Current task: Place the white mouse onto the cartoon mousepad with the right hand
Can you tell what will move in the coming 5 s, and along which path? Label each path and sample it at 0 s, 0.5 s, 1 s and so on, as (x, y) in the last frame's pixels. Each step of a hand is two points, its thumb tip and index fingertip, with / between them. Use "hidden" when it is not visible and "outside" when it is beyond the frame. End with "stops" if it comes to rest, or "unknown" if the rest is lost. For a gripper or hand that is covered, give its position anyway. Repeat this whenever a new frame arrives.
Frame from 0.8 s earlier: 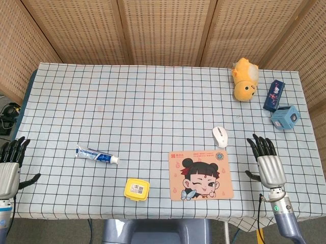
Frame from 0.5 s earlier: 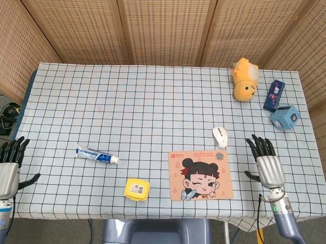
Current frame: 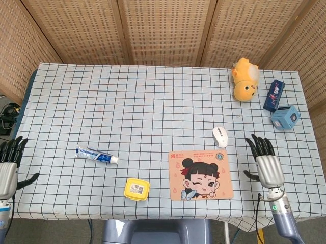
white computer mouse: (220, 137) (220, 137) hidden hidden hidden hidden hidden hidden hidden hidden (235, 140)
left robot hand: (39, 173)/(28, 139) (35, 171)/(22, 137) (34, 170)/(20, 135) (35, 170)/(21, 135) (35, 170)/(22, 135) (36, 170)/(22, 135) (36, 171)/(23, 135) (38, 171)/(24, 136) (37, 171)/(23, 136) stops
right robot hand: (244, 171)/(246, 138) (222, 153)/(226, 121) (209, 136)/(215, 109) (208, 132)/(214, 107) (210, 134)/(216, 109) (212, 133)/(219, 109) (217, 131)/(225, 108) (224, 130)/(234, 107) (229, 130)/(240, 106) (217, 132)/(225, 103) (235, 144)/(234, 116)

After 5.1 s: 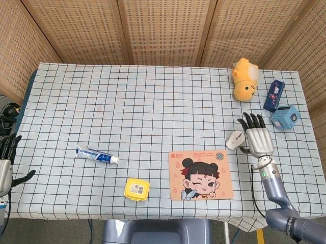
white computer mouse: (235, 140) (235, 140) (235, 140) (235, 140) (235, 140) (235, 142) (228, 142) (217, 148) (202, 164) (200, 172) (198, 177)
right robot hand: (240, 147)/(238, 119) (239, 148)/(233, 126) (239, 148)/(232, 127) (238, 148)/(230, 128) (238, 148)/(231, 129) (238, 149)/(230, 131) (233, 148)/(225, 131) (222, 153)/(213, 136) (207, 168)/(194, 152) (205, 176)/(190, 161) (203, 180)/(187, 166)

